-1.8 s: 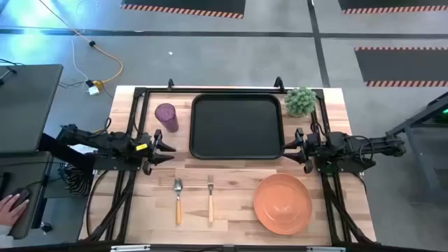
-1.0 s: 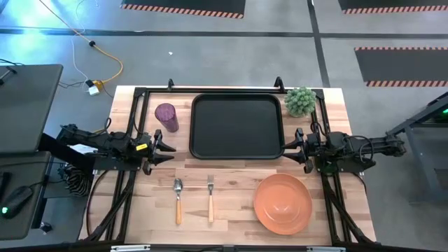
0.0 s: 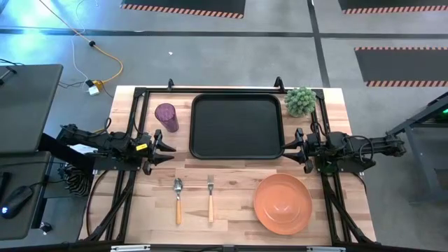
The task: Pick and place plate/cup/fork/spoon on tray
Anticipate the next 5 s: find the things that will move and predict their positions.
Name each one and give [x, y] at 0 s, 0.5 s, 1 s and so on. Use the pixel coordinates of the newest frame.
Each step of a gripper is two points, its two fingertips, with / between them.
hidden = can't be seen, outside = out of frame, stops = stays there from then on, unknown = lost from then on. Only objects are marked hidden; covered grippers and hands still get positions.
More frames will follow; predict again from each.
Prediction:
robot's left gripper: [176, 152]/[174, 158] [176, 152]/[174, 157] [176, 151]/[175, 156] [176, 145]/[176, 150] [174, 138]/[174, 142] [170, 131]/[169, 135] [165, 123]/[163, 126] [156, 113]/[156, 118] [143, 96]/[144, 103] [150, 94]/[153, 104] [163, 90]/[167, 98]
robot's right gripper: [282, 155]/[281, 148] [282, 155]/[281, 148] [282, 155]/[281, 148] [282, 155]/[281, 148] [283, 154]/[281, 148] [283, 154]/[281, 148] [282, 148]/[281, 144] [286, 137]/[284, 134] [301, 122]/[298, 118] [319, 112]/[316, 107] [320, 111]/[318, 106]

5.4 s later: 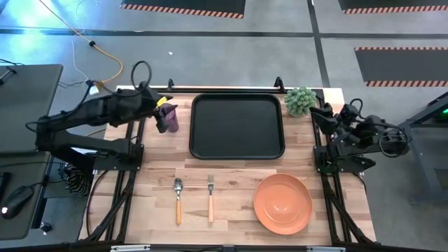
purple cup: [167, 118] [167, 118] [167, 118] [167, 118] [167, 118] [167, 118] [170, 116] [174, 114] [184, 107] [207, 78] [225, 77]
robot's left gripper: [173, 97]/[177, 104] [171, 105]/[176, 110] [174, 110]/[179, 114] [170, 113]/[176, 116] [167, 117]/[173, 121] [167, 118]/[172, 121] [169, 119]/[171, 120] [170, 119]/[170, 119] [182, 107]/[182, 107] [201, 82]/[201, 82] [222, 80]/[222, 81]
robot's right gripper: [311, 113]/[309, 109] [305, 115]/[303, 111] [304, 116]/[302, 112] [303, 116]/[301, 112] [302, 117]/[300, 113] [302, 117]/[300, 113] [302, 117]/[300, 113] [302, 117]/[300, 113] [302, 115]/[301, 111] [302, 115]/[300, 111] [302, 110]/[302, 107]

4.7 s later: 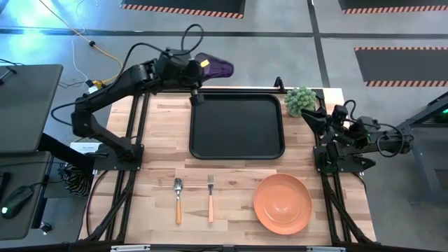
purple cup: [214, 67] [232, 83] [232, 101] [232, 115] [228, 118] stops
robot's left gripper: [209, 76]/[210, 76] [226, 91]/[226, 91] [226, 110]/[226, 110] [225, 120]/[225, 121] [220, 123]/[220, 123] [221, 125]/[221, 125] [221, 124]/[220, 125] [222, 123]/[220, 126] [222, 121]/[219, 126] [224, 117]/[221, 123] [219, 111]/[216, 118]
robot's right gripper: [302, 114]/[301, 110] [303, 108]/[302, 106] [292, 109]/[293, 108] [289, 100]/[293, 100] [283, 106]/[288, 106] [282, 106]/[288, 106] [283, 105]/[288, 105] [283, 104]/[288, 104] [283, 104]/[288, 104] [283, 104]/[288, 104] [276, 88]/[280, 87]

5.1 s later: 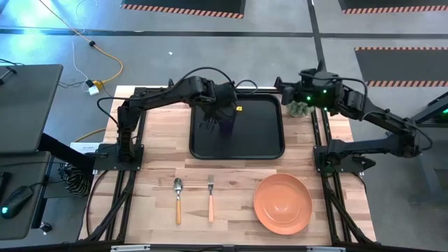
purple cup: [226, 119] [226, 119] [226, 119] [226, 119] [226, 119] [226, 119] [226, 119] [228, 120] [232, 116] [244, 94] [261, 77]
robot's left gripper: [219, 110]/[216, 117] [208, 97]/[208, 104] [191, 81]/[193, 89] [184, 85]/[187, 92] [186, 99]/[189, 105] [186, 104]/[188, 110] stops
robot's right gripper: [276, 84]/[280, 83] [266, 69]/[270, 66] [252, 59]/[258, 55] [237, 81]/[243, 78] [233, 99]/[239, 95] [232, 109]/[238, 104] [232, 113]/[237, 109] [234, 112]/[235, 112] [238, 110]/[238, 109] [250, 87]/[250, 87] [274, 68]/[274, 68]

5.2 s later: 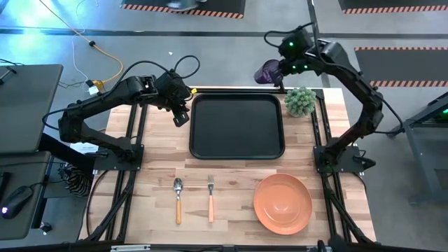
purple cup: [269, 72] [269, 87] [269, 96] [270, 101] stops
robot's left gripper: [186, 104]/[189, 109] [186, 104]/[189, 109] [186, 104]/[189, 109] [186, 104]/[189, 109] [186, 103]/[189, 109] [186, 104]/[189, 109] [186, 104]/[189, 109] [186, 104]/[189, 109] [186, 104]/[189, 109] [184, 105]/[187, 110] [179, 111]/[182, 116]
robot's right gripper: [279, 67]/[279, 67] [275, 81]/[275, 81] [277, 88]/[277, 88] [278, 93]/[278, 93] [276, 94]/[276, 94] [275, 95]/[276, 94] [273, 92]/[277, 90] [274, 86]/[279, 84] [273, 81]/[278, 79] [271, 97]/[276, 94] [262, 115]/[268, 112]

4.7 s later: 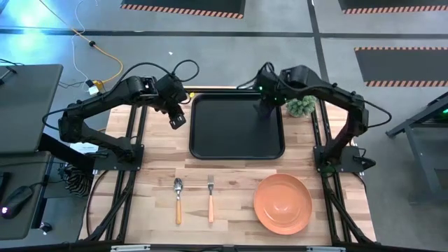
robot's left gripper: [180, 108]/[183, 113] [174, 119]/[177, 124] [174, 130]/[178, 134] [173, 139]/[179, 143] [172, 152]/[178, 155] [172, 170]/[178, 172] [173, 184]/[180, 185] [175, 198]/[182, 199] [177, 208]/[184, 208] stops
robot's right gripper: [267, 103]/[272, 99] [261, 122]/[266, 119] [260, 133]/[265, 129] [260, 135]/[264, 130] [261, 131]/[265, 127] [262, 126]/[265, 121] stops

